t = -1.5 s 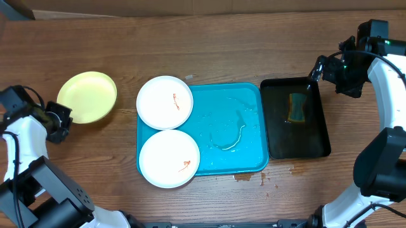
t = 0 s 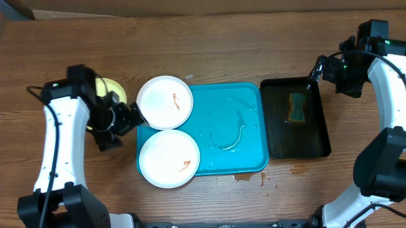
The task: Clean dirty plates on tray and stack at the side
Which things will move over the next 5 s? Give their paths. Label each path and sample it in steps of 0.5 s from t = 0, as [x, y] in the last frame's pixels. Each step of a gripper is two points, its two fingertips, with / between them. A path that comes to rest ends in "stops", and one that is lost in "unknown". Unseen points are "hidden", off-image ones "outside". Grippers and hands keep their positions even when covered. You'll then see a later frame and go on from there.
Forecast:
white plate: [169, 159] [169, 159] [169, 159] [171, 158] [182, 154] [194, 149] [212, 139] [226, 132] [226, 132] [225, 132] [228, 127]
robot's left gripper: [123, 143]/[148, 125] [130, 175]/[158, 162] [136, 188]/[155, 175] [143, 186]/[151, 180] [152, 184]/[152, 184] [171, 160]/[171, 160] [197, 140]/[197, 140] [196, 140]/[205, 136] [193, 122]/[207, 120] [194, 126]/[204, 126] [197, 133]/[197, 133]

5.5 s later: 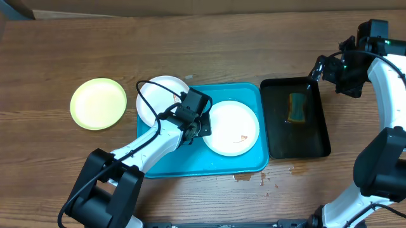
white plate: [230, 128] [228, 129] [228, 129] [228, 129] [228, 129] [228, 128] [228, 127] [228, 127] [227, 127] [225, 127] [222, 127]
green and yellow sponge: [297, 108] [297, 108] [296, 109] [295, 111] [296, 112] [293, 115] [288, 119] stops
robot's left gripper: [201, 126]/[201, 126] [195, 128]/[206, 126] [193, 126]/[204, 124] [193, 126]/[204, 124] [193, 126]/[204, 124] [192, 125]/[206, 123] [199, 131]/[205, 130] [195, 120]/[207, 118] [200, 126]/[201, 126] [192, 128]/[204, 125] [193, 133]/[193, 133]
robot's right gripper: [309, 77]/[337, 90] [304, 87]/[318, 95] [287, 110]/[302, 113] [292, 120]/[296, 121] [283, 112]/[303, 116] [286, 108]/[306, 112] [280, 115]/[290, 115] [274, 113]/[292, 112] [275, 117]/[291, 117] [281, 119]/[286, 119] [284, 121]/[287, 121]

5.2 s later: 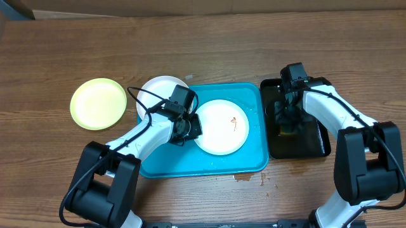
green and yellow sponge: [288, 122] [292, 119] [292, 111] [270, 111] [243, 118] [236, 125] [238, 128] [239, 128] [246, 120] [256, 106] [280, 96]
robot's right gripper: [284, 121]/[290, 121] [292, 115]/[292, 115] [291, 105]/[291, 105] [275, 108]/[275, 108] [235, 111]/[235, 111] [240, 117]/[240, 117] [243, 120]/[243, 120] [241, 126]/[241, 126] [235, 130]/[236, 130] [222, 111]/[223, 111] [283, 94]/[283, 94]

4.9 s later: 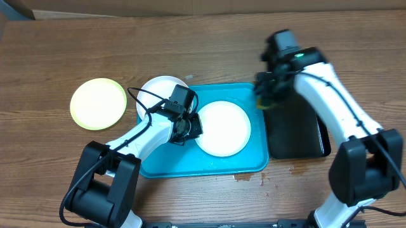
white plate: [223, 129] [223, 129] [223, 129] [226, 130] [223, 114] [251, 95] [282, 100] [299, 113] [300, 113] [278, 104] [196, 78]
green and yellow sponge: [265, 95] [289, 108] [292, 112] [293, 112] [293, 111] [293, 111] hidden [293, 111] hidden [293, 111] [293, 111]
robot's left gripper: [193, 133]/[197, 132] [192, 132]/[199, 130] [191, 132]/[200, 130] [198, 134]/[199, 134] [192, 121]/[192, 121] [214, 81]/[214, 81] [258, 91]/[258, 91] [290, 97]/[291, 97] [290, 99]/[291, 99] [267, 95]/[267, 95] [169, 76]/[169, 76]
robot's right gripper: [268, 94]/[268, 94] [295, 106]/[297, 106] [287, 105]/[308, 111] [322, 82]/[350, 97] [326, 81]/[353, 97] stops

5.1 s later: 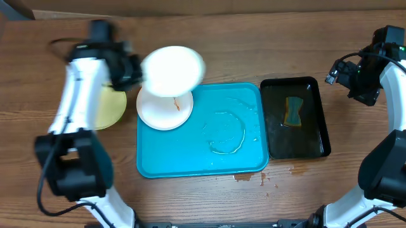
white plate: [173, 71] [95, 90] [97, 97] [98, 103] stops
pinkish white plate: [165, 103] [165, 103] [165, 103] [165, 103] [165, 103] [165, 103] [165, 103] [165, 103] [165, 103] [179, 111] [192, 120]
robot's left gripper: [142, 80]/[142, 80] [74, 110]/[74, 110] [73, 118]/[73, 117] [76, 126]/[87, 109] [129, 110]/[144, 101] [136, 105]/[148, 101] [133, 106]/[144, 102] [136, 107]/[142, 106] [137, 109]/[141, 108] [149, 114]/[149, 114] [170, 129]/[172, 128]

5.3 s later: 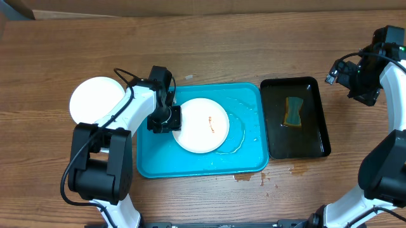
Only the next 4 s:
robot's left gripper: [169, 131]/[180, 129] [167, 123]/[178, 122] stops
robot's right gripper: [326, 81]/[354, 97] [318, 84]/[344, 102] [289, 109]/[312, 116] [283, 119]/[301, 124] [283, 115]/[302, 120] [283, 109]/[300, 114] [285, 105]/[295, 108] [284, 99]/[297, 103] [281, 97]/[301, 102]

